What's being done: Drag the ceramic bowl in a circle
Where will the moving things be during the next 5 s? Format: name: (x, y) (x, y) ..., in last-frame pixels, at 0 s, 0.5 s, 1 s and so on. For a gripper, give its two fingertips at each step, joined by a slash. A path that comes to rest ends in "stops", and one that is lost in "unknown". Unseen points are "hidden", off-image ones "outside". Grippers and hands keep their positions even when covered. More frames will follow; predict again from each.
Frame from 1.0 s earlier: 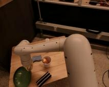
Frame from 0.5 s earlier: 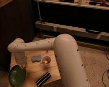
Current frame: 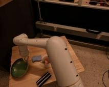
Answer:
green ceramic bowl: (20, 68) (24, 62) (28, 64) (30, 69) (26, 76) (17, 74) (18, 67) (24, 63) (29, 63) (28, 71) (20, 76)
robot's right gripper: (27, 61)/(25, 63) (32, 57)/(30, 58) (37, 59)/(34, 60) (38, 62)/(36, 64) (34, 68)/(31, 70) (25, 66)/(22, 68) (24, 61)/(21, 63) (33, 59)/(31, 59) (37, 58)/(35, 59) (38, 64)/(36, 65) (29, 68)/(27, 70)

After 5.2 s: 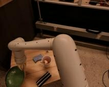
green ceramic bowl: (15, 78) (11, 74) (16, 71) (22, 67) (27, 65) (28, 70) (25, 75) (18, 74) (16, 70) (20, 67) (25, 66)
robot's right gripper: (24, 69)/(21, 71) (19, 66)/(16, 68) (26, 60)/(23, 61) (32, 59)/(29, 60) (36, 60)/(33, 61) (38, 63)/(36, 65) (32, 68)/(30, 70) (25, 69)/(22, 70) (24, 63)/(21, 64) (29, 61)/(26, 62) (35, 61)/(32, 62)

